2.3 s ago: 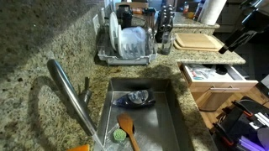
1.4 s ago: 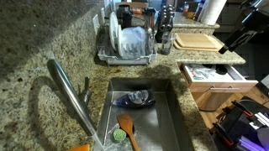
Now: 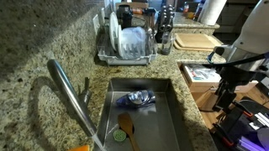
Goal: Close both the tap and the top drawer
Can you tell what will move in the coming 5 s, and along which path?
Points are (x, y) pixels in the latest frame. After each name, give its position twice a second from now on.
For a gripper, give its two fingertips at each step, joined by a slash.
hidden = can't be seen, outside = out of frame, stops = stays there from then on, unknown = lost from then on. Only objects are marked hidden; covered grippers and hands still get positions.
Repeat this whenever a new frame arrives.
gripper: (217, 95)/(215, 109) (199, 108)/(198, 126) (178, 120)/(175, 145) (165, 86)/(157, 98) (152, 88)/(141, 95) (150, 74)/(139, 81) (146, 72)/(135, 78) (146, 71)/(136, 76) (129, 102)/(119, 114) (122, 101)/(111, 113) (100, 79)/(84, 86)

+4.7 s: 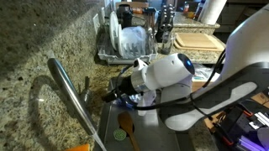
gripper: (116, 90)/(104, 100) (101, 80)/(86, 87) (98, 57)/(81, 56) (100, 52)/(83, 51) (107, 49)/(93, 49) (113, 65)/(99, 66) (115, 73)/(101, 74) (114, 81)/(100, 83) (103, 86)/(89, 88) (103, 91)/(88, 91) (103, 96)/(85, 95)

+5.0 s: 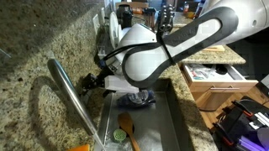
gripper: (103, 96)/(85, 95) (102, 82)/(85, 81) (113, 65)/(98, 66) (108, 85)/(92, 86) (104, 82)/(89, 82) (102, 83)/(87, 83) (96, 82)/(80, 79) (98, 69)/(82, 68) (125, 33)/(110, 32) (135, 33)/(121, 33) (166, 18)/(153, 23)

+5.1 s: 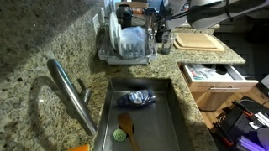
gripper: (170, 17)/(156, 23) (184, 12)/(167, 21) outside/(183, 7) (206, 7)/(188, 17) (224, 31)/(208, 39) (227, 40)/(211, 49) (241, 51)/(228, 62) (250, 60)/(239, 71) (256, 65)/(250, 78) (258, 71)/(250, 83) (267, 88)/(254, 97)

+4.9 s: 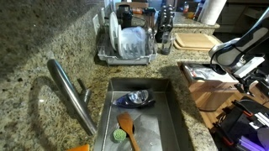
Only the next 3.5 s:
wooden drawer with metal handle: (218, 78) (218, 78) (218, 78) (217, 77) (211, 71) (205, 66) (203, 63) (203, 63)
gripper: (267, 86)/(254, 96) (248, 96)/(231, 100) (233, 92)/(217, 95) (217, 91)/(203, 91) (205, 82)/(193, 80) (204, 69)/(193, 68) (204, 68)/(193, 66) unknown

